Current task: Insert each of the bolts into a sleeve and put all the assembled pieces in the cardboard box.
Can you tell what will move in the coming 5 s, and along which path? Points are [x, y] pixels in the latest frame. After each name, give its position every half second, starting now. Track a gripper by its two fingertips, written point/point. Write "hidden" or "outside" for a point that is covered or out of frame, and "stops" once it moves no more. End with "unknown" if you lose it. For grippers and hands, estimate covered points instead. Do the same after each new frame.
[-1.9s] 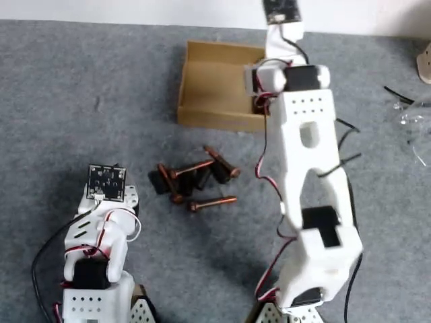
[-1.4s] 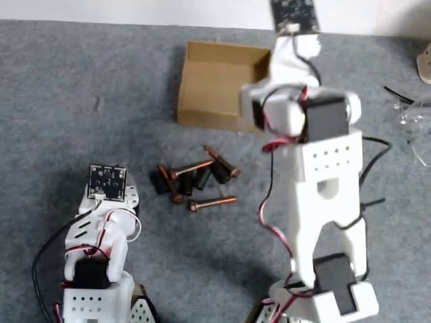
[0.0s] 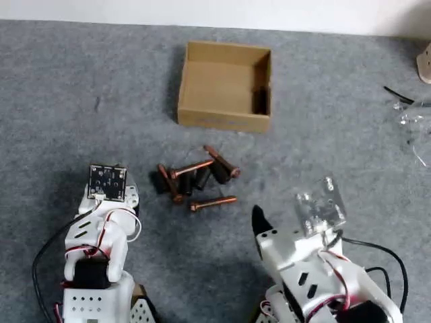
left gripper: [116, 166]/[121, 167] [116, 166]/[121, 167] [116, 166]/[121, 167] [116, 166]/[121, 167] [104, 168]/[109, 168] stops
right gripper: [256, 206]/[298, 199] [243, 201]/[276, 192] [230, 196]/[255, 186] [204, 195]/[230, 182] [203, 183]/[225, 170] [213, 178]/[232, 166] [213, 179]/[231, 167] [213, 179]/[230, 168] [214, 179]/[228, 170] [217, 178]/[228, 171] [221, 177]/[232, 171]

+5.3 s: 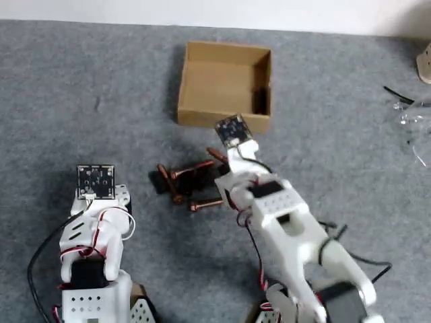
black sleeve: [225, 172] [231, 179] [249, 181] [261, 180] [267, 174] [267, 173] [271, 170] [282, 167] [288, 166] stops
left gripper: [104, 168]/[109, 168] [116, 166]/[121, 167] [124, 165]/[128, 168] [141, 164]/[145, 169] [145, 153]/[150, 159] [156, 148]/[166, 153] [189, 161]/[203, 163] [211, 167]/[228, 164] [214, 162]/[232, 149] [217, 163]/[233, 147] [219, 165]/[232, 153]
right gripper: [222, 178]/[233, 172] [227, 185]/[238, 180] [243, 185]/[257, 181] [254, 183]/[268, 180] [259, 177]/[274, 174] [259, 176]/[274, 173] [264, 173]/[279, 171] [275, 169]/[290, 168] [280, 167]/[295, 167] stops

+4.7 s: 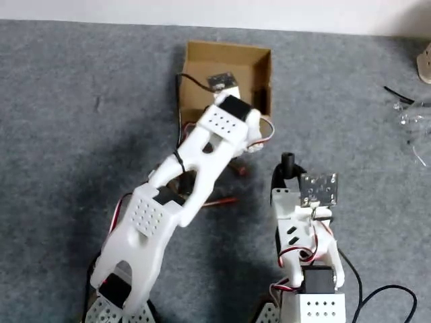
copper bolt: [228, 162] [227, 163] [226, 160] [224, 154] [222, 147] hidden hidden [109, 107] hidden hidden hidden
left gripper: [218, 164]/[234, 149] [220, 165]/[230, 155] [221, 163]/[228, 156] [220, 156]/[226, 149] [218, 150]/[225, 143] [208, 123]/[215, 117] [178, 88]/[186, 84] [104, 108]/[113, 105] [100, 170]/[109, 169] [99, 189]/[107, 188] [99, 186]/[106, 188]

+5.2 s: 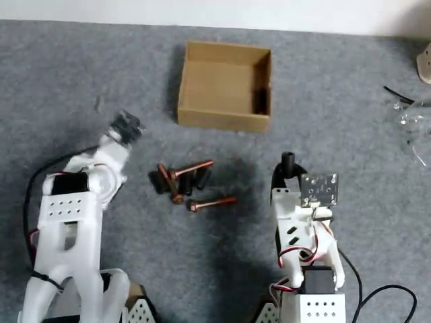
copper bolt: hidden hidden hidden [126, 184] [128, 194] [128, 194] [128, 194] [128, 195] [127, 195] [121, 187] [112, 157]
left gripper: [100, 184]/[106, 190] [103, 189]/[104, 196] [107, 188]/[107, 195] [118, 181]/[120, 190] [116, 188]/[122, 199] [112, 188]/[122, 191] [108, 188]/[122, 183] [112, 193]/[123, 184] [121, 200]/[125, 192] [118, 191]/[123, 184] [110, 161]/[116, 155]

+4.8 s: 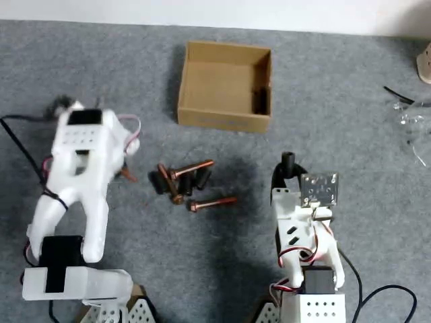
black sleeve: [288, 166] [288, 166] [288, 166] [286, 165] [285, 165] [277, 169] [214, 191] [199, 196] [204, 194] [207, 191] [207, 191]
copper bolt: [117, 168] [103, 140] [59, 156] [104, 150] [149, 143] [151, 149] [155, 152] [162, 146] [171, 153] [180, 160] [188, 163]
left gripper: [116, 172]/[121, 166] [100, 144]/[107, 138] [65, 168]/[73, 160] [107, 156]/[115, 150] [149, 144]/[158, 141] [150, 147]/[158, 145] [154, 151]/[163, 149] [162, 146]/[171, 142] [170, 153]/[180, 150] [179, 160]/[189, 158] [187, 164]/[197, 162]
right gripper: [280, 167]/[295, 167] [280, 167]/[295, 167] [280, 167]/[295, 167] [279, 167]/[294, 167] [278, 167]/[293, 166] [269, 171]/[284, 170] [207, 195]/[221, 187] [191, 201]/[205, 191] [196, 198]/[210, 188] [200, 195]/[213, 186] [200, 195]/[213, 186]

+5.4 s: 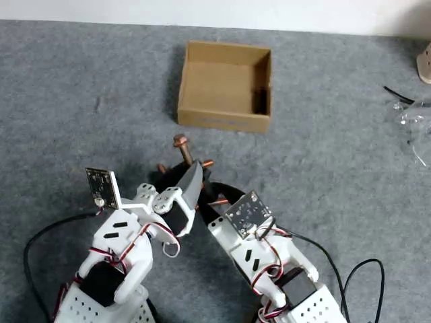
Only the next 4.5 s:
black sleeve: [207, 191] [207, 191] [207, 191] [207, 192] [208, 191] [209, 191] [209, 191] [209, 191] [212, 190] [216, 190]
copper bolt: [191, 161] [188, 159] [186, 158] [187, 159] [191, 160] [196, 165] [200, 171] [202, 173] [206, 177] [212, 184]
left gripper: [189, 162]/[199, 160] [187, 159]/[196, 157] [185, 159]/[194, 157] [186, 159]/[195, 157] [190, 161]/[199, 159] [194, 165]/[203, 163] [198, 171]/[207, 169] [200, 173]/[209, 171] [204, 177]/[213, 175] [209, 181]/[219, 178]
right gripper: [200, 195]/[213, 186] [200, 195]/[213, 186] [200, 195]/[213, 186] [200, 196]/[213, 186] [200, 195]/[214, 186] [201, 195]/[215, 186] [202, 195]/[215, 186] [202, 195]/[215, 186] [205, 194]/[218, 185] [209, 194]/[223, 183]

